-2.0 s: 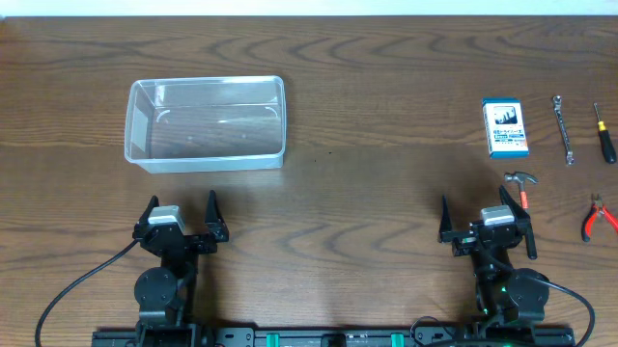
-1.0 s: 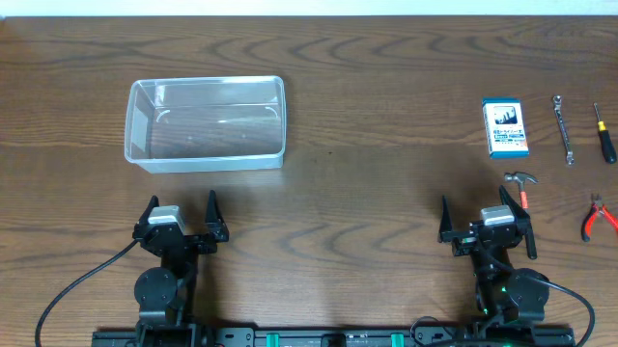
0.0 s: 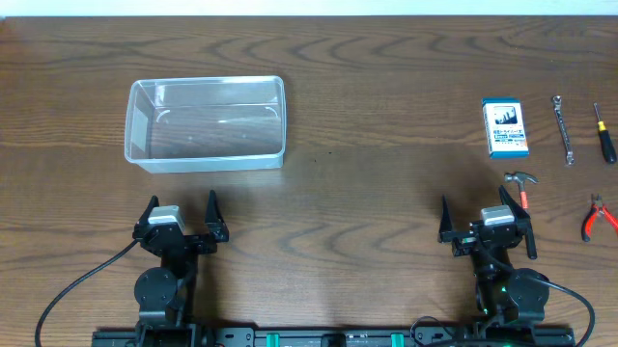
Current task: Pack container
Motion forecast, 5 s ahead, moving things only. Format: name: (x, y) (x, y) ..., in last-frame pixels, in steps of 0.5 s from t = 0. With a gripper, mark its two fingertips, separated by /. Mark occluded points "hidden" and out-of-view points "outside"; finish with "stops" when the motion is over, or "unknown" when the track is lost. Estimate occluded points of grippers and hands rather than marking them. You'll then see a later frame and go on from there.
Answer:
robot's left gripper: (167, 192)/(218, 191) (167, 192)/(218, 191) (167, 192)/(218, 191) (167, 191)/(218, 191) (166, 199)/(218, 198) (130, 148)/(197, 153) (110, 125)/(177, 131) (11, 149)/(81, 128) (10, 148)/(78, 126) (12, 151)/(80, 128) (22, 163)/(88, 139)
robot's right gripper: (443, 196)/(497, 188) (443, 196)/(497, 188) (443, 196)/(497, 188) (418, 208)/(466, 185) (427, 196)/(477, 172) (421, 142)/(464, 120) (339, 149)/(393, 119) (311, 120)/(366, 101) (277, 112)/(330, 97) (279, 135)/(329, 124) (257, 111)/(308, 105)

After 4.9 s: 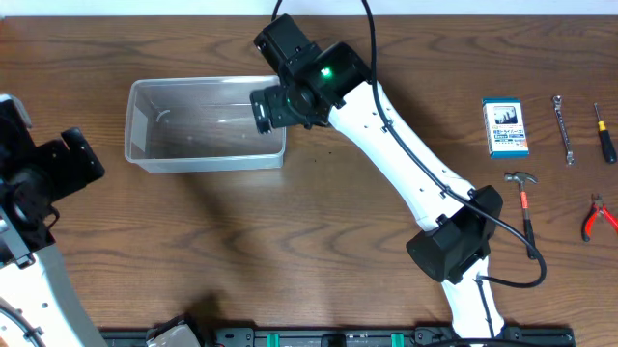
clear plastic container: (206, 123) (206, 123) (206, 123) (206, 123) (208, 123) (218, 123) (248, 118) (278, 131) (313, 134) (343, 149) (359, 164)
robot's left gripper: (19, 160)/(86, 136) (30, 173)/(95, 149) (32, 176)/(97, 152) (32, 176)/(97, 152) (32, 176)/(97, 152) (32, 176)/(97, 152) (32, 176)/(97, 152) (32, 176)/(97, 152) (38, 184)/(102, 160) stops
robot's right gripper: (260, 117)/(310, 108) (262, 121)/(309, 119) (272, 126)/(318, 125) (274, 132)/(319, 131) (284, 131)/(308, 131) (294, 130)/(296, 130) (316, 128)/(316, 128) (359, 126)/(360, 126) (381, 122)/(381, 122) (433, 157)/(434, 157) (446, 167)/(446, 167)

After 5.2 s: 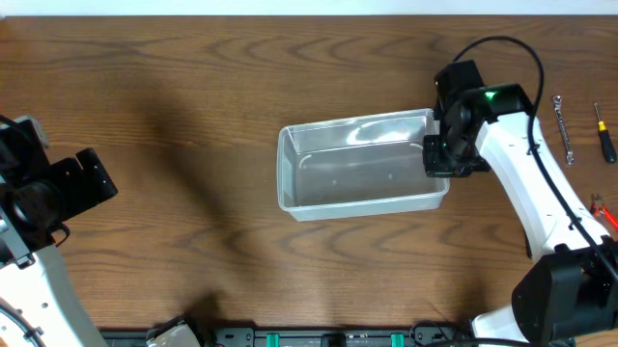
clear plastic container: (362, 165) (356, 177) (372, 169) (376, 166) (373, 169) stops
robot's right gripper: (443, 172)/(443, 172) (438, 188)/(438, 188) (458, 186)/(458, 186) (454, 179)/(454, 179) (451, 179)/(452, 179) (451, 180)/(451, 180) (451, 180)/(451, 180) (451, 179)/(451, 179) (443, 179)/(453, 179) (427, 178)/(464, 180) (431, 176)/(457, 179)

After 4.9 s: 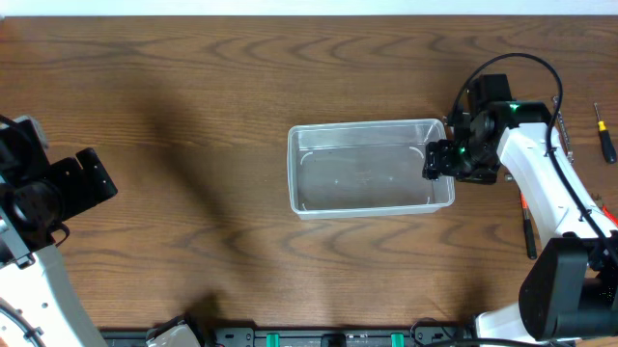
robot's right gripper: (425, 174)/(460, 178) (441, 177)/(452, 178) (445, 178)/(451, 179) (447, 179)/(449, 179) (448, 179)/(449, 179) (448, 180)/(450, 180) (448, 180)/(450, 180) (439, 179)/(461, 179) (433, 160)/(482, 163) (480, 132)/(537, 130) (517, 126)/(571, 126)

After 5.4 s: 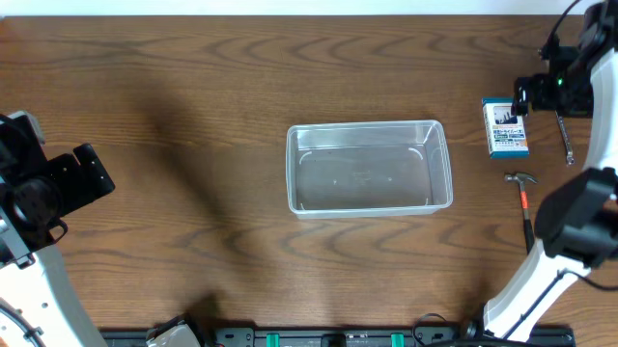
robot's right gripper: (513, 111)/(563, 114) (503, 112)/(548, 114) (498, 116)/(541, 116) (492, 119)/(534, 121) (489, 119)/(531, 120) (489, 117)/(531, 118) (485, 124)/(526, 126) (485, 127)/(526, 129) (488, 127)/(524, 129) (490, 128)/(523, 130) (491, 132)/(522, 134)

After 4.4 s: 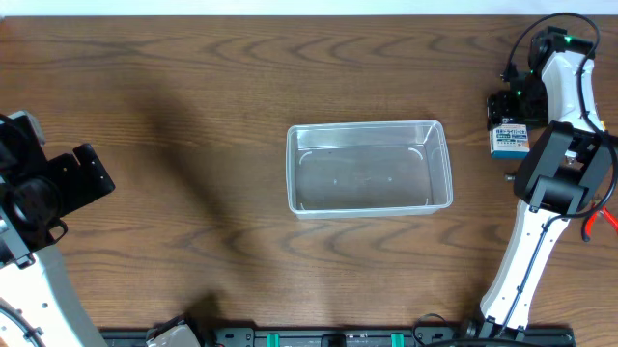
blue and white box: (507, 127) (508, 130) (500, 92) (479, 66) (411, 92) (378, 115) (366, 137) (355, 156) (344, 174) (337, 185) (337, 185)
robot's right gripper: (490, 128)/(522, 129) (491, 132)/(522, 134) (489, 109)/(521, 108) (455, 62)/(495, 51) (387, 104)/(418, 78) (367, 129)/(387, 95) (360, 153)/(377, 122) (355, 159)/(371, 129) (357, 176)/(372, 146) (349, 179)/(363, 147) (344, 142)/(382, 118)

